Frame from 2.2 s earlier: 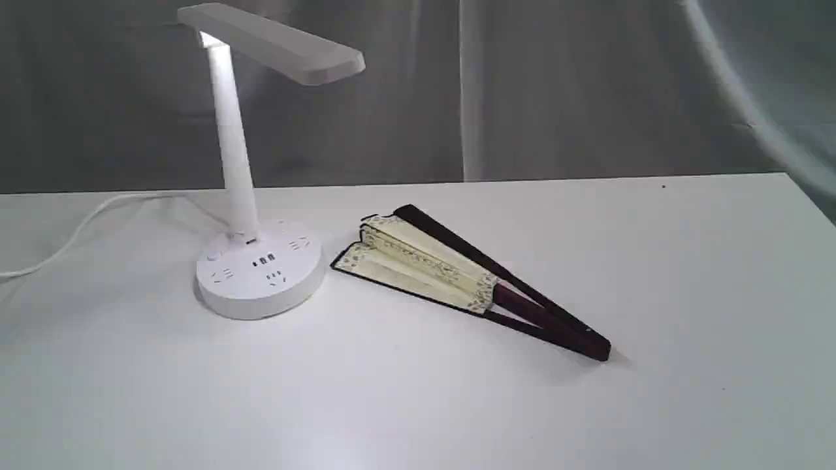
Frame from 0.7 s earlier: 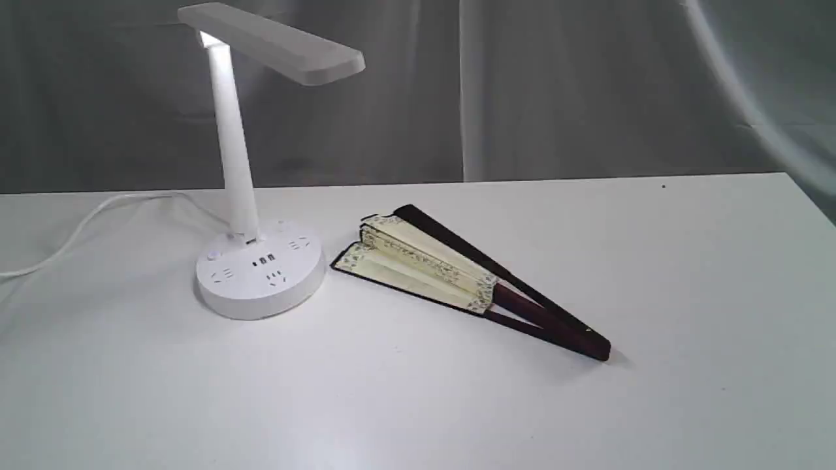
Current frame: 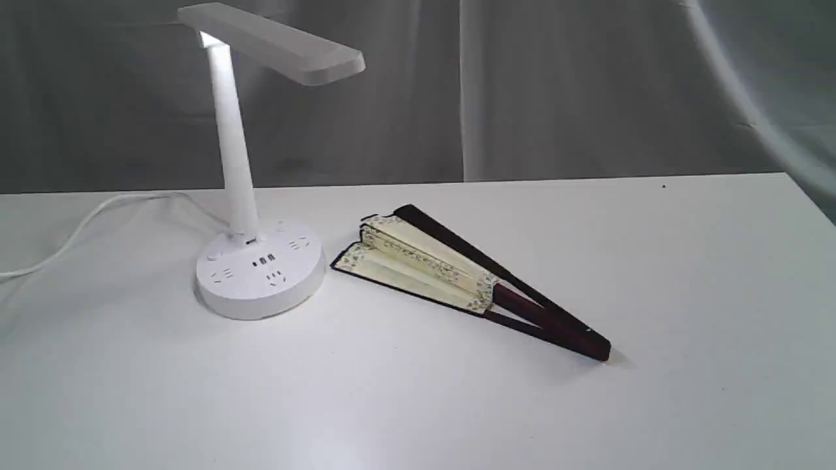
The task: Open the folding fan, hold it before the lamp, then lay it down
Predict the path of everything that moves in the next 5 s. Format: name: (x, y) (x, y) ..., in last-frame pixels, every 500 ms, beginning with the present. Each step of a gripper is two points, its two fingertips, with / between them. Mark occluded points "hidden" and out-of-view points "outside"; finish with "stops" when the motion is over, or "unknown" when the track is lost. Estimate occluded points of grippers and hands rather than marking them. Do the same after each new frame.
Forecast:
paper folding fan: (460, 278) (460, 278) (460, 278) (460, 278) (460, 278) (460, 278) (459, 279) (464, 285) (501, 299) (541, 311) (541, 321)
robot's left gripper: outside outside outside (20, 360)/(24, 359) (95, 418)/(96, 418) (110, 406)/(110, 406) stops
robot's right gripper: outside outside (746, 263)/(780, 264) (634, 264)/(659, 259) (531, 268)/(556, 261) (472, 264)/(500, 251) (436, 271)/(463, 257) (446, 288)/(471, 272) (485, 316)/(516, 294) (519, 330)/(552, 311) (515, 337)/(553, 323)

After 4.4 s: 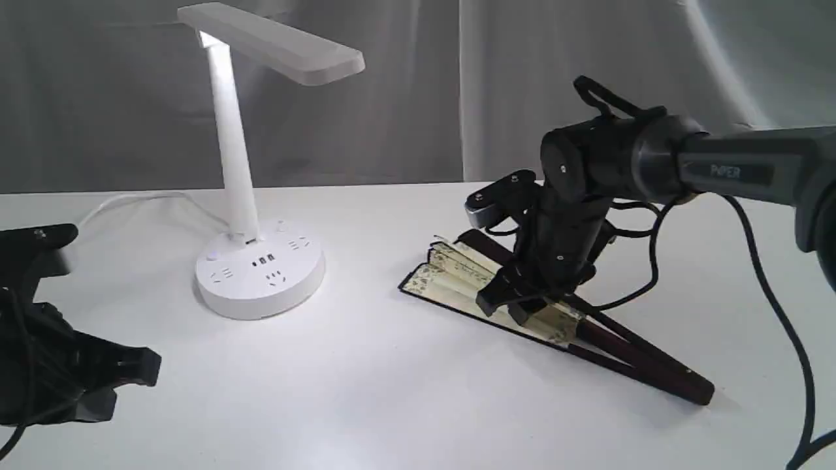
paper folding fan: (541, 309) (541, 319) (542, 329) (542, 338) (542, 338) (542, 338) (542, 338) (542, 338) (539, 337) (536, 336) (527, 324)
robot's right gripper: (518, 329)/(551, 309) (519, 337)/(556, 322) (513, 338)/(551, 324) (508, 304)/(547, 292) (550, 273)/(591, 278) (597, 267)/(636, 278) (593, 279)/(629, 291) (587, 299)/(622, 310) (547, 306)/(575, 323) (539, 315)/(559, 329) (537, 316)/(543, 322)

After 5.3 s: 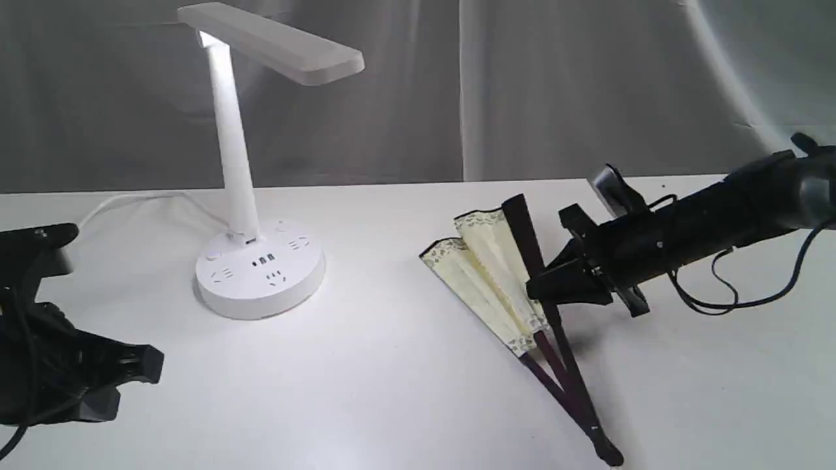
paper folding fan: (516, 307) (526, 247) (536, 218) (546, 245) (549, 269) stops
robot's left gripper: (115, 405)/(115, 405) (116, 401)/(117, 401) (104, 406)/(104, 406) (107, 395)/(107, 395) (111, 366)/(111, 366) (77, 306)/(78, 306) (125, 242)/(126, 242) (162, 324)/(162, 324) (105, 372)/(105, 372) (69, 455)/(69, 455) (117, 442)/(117, 442)
robot's right gripper: (530, 295)/(534, 299) (535, 234)/(539, 237) (542, 189)/(546, 193) (553, 220)/(557, 224) (558, 256)/(562, 259) stops

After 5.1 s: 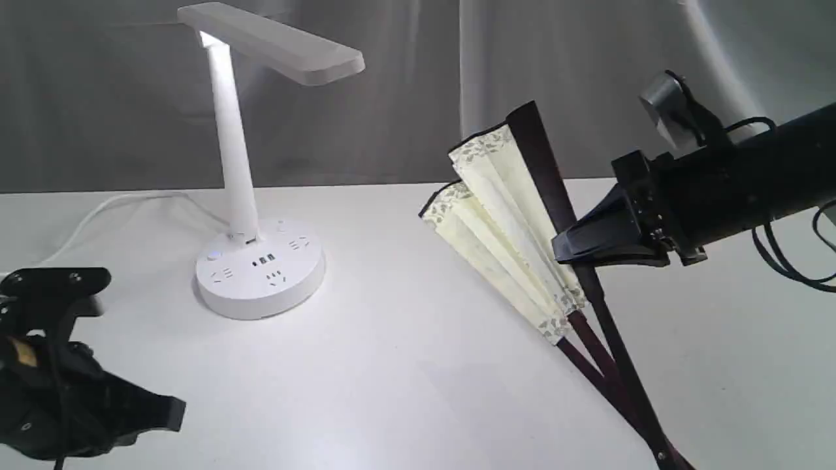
robot's left gripper: (139, 428)/(139, 428) (260, 393)/(260, 393) (275, 345)/(275, 345) (292, 310)/(293, 310) (299, 287)/(315, 287) (297, 315)/(317, 307) (341, 294)/(350, 274) (391, 290)/(394, 247) (411, 293)/(410, 249) (436, 272)/(434, 230) (473, 244)/(470, 201)

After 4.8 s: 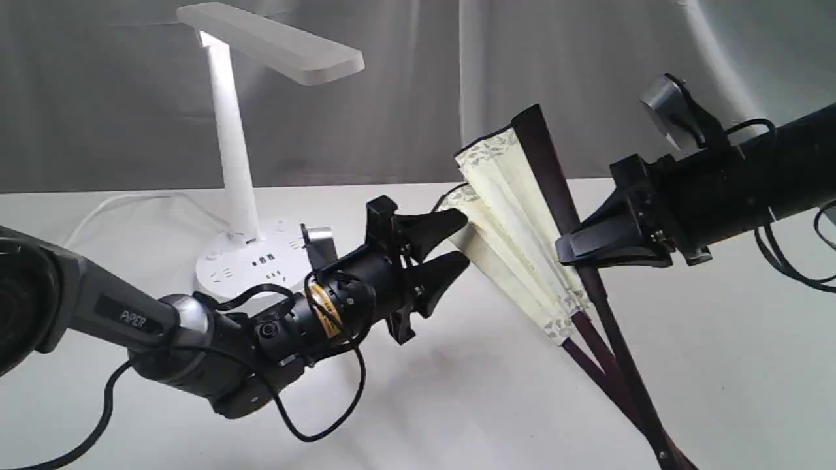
paper folding fan: (551, 268) (551, 265) (550, 264) (553, 270) (560, 284) (574, 295) (593, 290) (611, 285) (613, 271) (607, 252) (604, 241)
robot's left gripper: (463, 258)/(460, 216) (475, 241)/(472, 202) (475, 225)/(475, 219) (481, 231)/(480, 225) (485, 235)/(485, 232) (500, 241)/(500, 239) (505, 250)/(505, 248) (508, 255)/(508, 253) (505, 241)/(505, 239) (475, 223)/(475, 221) (461, 221)/(461, 220)
robot's right gripper: (562, 254)/(566, 257) (562, 254)/(566, 257) (560, 249)/(564, 252) (560, 253)/(564, 256) (557, 249)/(570, 259) (539, 232)/(555, 251) (542, 205)/(558, 225) (553, 202)/(564, 215) (557, 196)/(561, 201) (577, 167)/(580, 173) (622, 152)/(623, 159)

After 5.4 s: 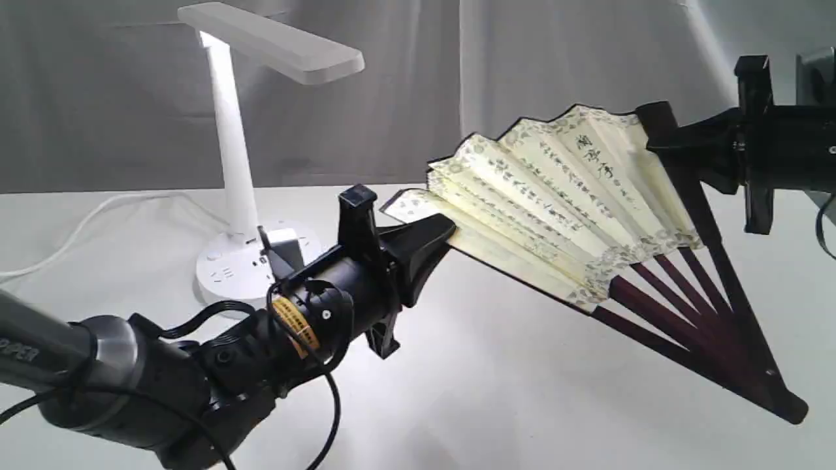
paper folding fan: (604, 239) (574, 236) (549, 231) (541, 209) (533, 186) (532, 177) (543, 180) (544, 186) (520, 191) (454, 180) (418, 164)
robot's left gripper: (447, 229)/(447, 227) (383, 244)/(383, 242) (361, 256)/(360, 255) (325, 231)/(324, 229) (299, 228)/(299, 226) (286, 232)/(286, 230) (302, 233)/(301, 232) (307, 254)/(306, 252) (260, 237)/(259, 235) (172, 244)/(171, 242) (123, 235)/(122, 233)
robot's right gripper: (653, 147)/(654, 153) (668, 164)/(669, 170) (710, 157)/(711, 164) (741, 148)/(741, 155) (785, 140)/(784, 148) (788, 145)/(788, 153) (824, 155)/(823, 163) (827, 155)/(826, 163) (815, 174)/(814, 182) (751, 149)/(750, 157) (758, 108)/(757, 117)

